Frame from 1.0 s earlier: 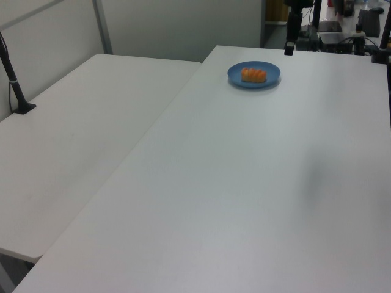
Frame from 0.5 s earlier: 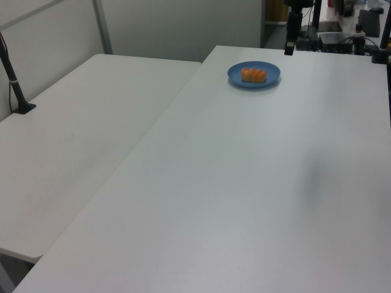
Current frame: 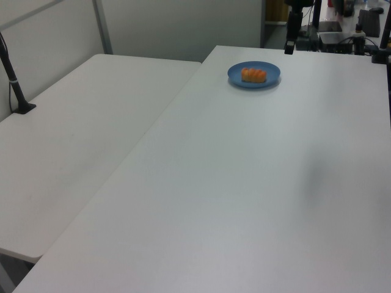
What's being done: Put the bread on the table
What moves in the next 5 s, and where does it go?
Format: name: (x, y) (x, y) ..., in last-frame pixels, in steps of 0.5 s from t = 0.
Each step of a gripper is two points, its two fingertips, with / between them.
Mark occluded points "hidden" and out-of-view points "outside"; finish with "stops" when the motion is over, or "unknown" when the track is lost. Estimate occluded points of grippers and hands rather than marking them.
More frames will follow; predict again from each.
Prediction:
orange bread roll: (254, 76) (254, 76) (254, 76) (254, 76) (254, 76) (254, 76) (254, 76) (254, 76) (253, 75) (253, 55) (269, 40)
gripper: (290, 45)/(288, 54) (291, 43)/(290, 52) (288, 38)/(287, 48) (276, 33)/(271, 42) (268, 38)/(261, 48) (263, 51)/(255, 61) (260, 62)/(252, 73) (259, 70)/(251, 81) (255, 75)/(252, 79) (255, 55)/(251, 59) (272, 39)/(269, 44)

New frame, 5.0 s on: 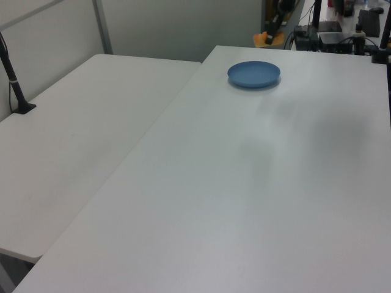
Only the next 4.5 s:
orange bread roll: (269, 40) (289, 51) (309, 79) (318, 115) (308, 131) (302, 141) stops
gripper: (272, 39)/(268, 44) (292, 52)/(291, 56) (309, 79)/(311, 84) (320, 114)/(323, 120) (306, 129)/(308, 136) (301, 141)/(301, 149) (307, 137)/(305, 153) (298, 94)/(292, 109) (300, 47)/(292, 58) (301, 38)/(294, 48)

